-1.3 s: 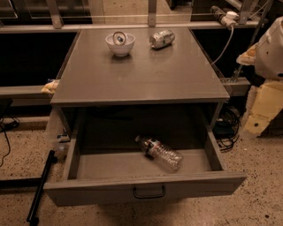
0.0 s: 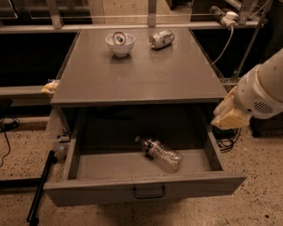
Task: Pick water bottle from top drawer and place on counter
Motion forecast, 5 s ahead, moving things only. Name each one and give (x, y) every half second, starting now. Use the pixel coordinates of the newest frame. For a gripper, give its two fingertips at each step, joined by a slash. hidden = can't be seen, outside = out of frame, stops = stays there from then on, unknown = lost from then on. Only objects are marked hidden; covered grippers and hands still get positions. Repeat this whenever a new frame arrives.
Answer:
robot gripper with yellow fingers: (212, 124)/(214, 113) (193, 128)/(195, 122) (182, 134)/(184, 129) (174, 139)/(176, 135) (165, 144)/(167, 139) (155, 154)/(167, 132) (149, 158)/(166, 129) (148, 160)/(165, 130) (148, 163)/(164, 132) (150, 163)/(163, 135) (154, 158)/(164, 135)

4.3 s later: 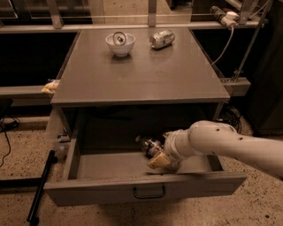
clear plastic water bottle: (160, 153) (162, 150) (164, 147) (169, 138) (183, 115) (185, 104) (182, 92) (175, 79) (168, 74) (163, 73) (161, 74)
robot gripper with yellow fingers: (148, 165)/(163, 135) (152, 159)/(164, 135) (157, 154)/(164, 134) (164, 144)/(168, 127) (176, 123)/(179, 103) (180, 112)/(181, 90) (177, 100)/(178, 79) (171, 88)/(171, 68) (166, 82)/(165, 63) (160, 80)/(160, 63) (158, 81)/(158, 64)

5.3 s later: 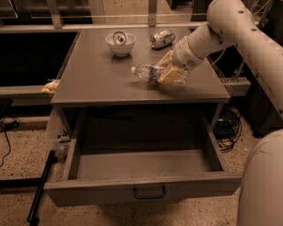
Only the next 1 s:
robot gripper with yellow fingers: (158, 82)/(158, 64) (160, 86)/(158, 62) (163, 94)/(158, 56)

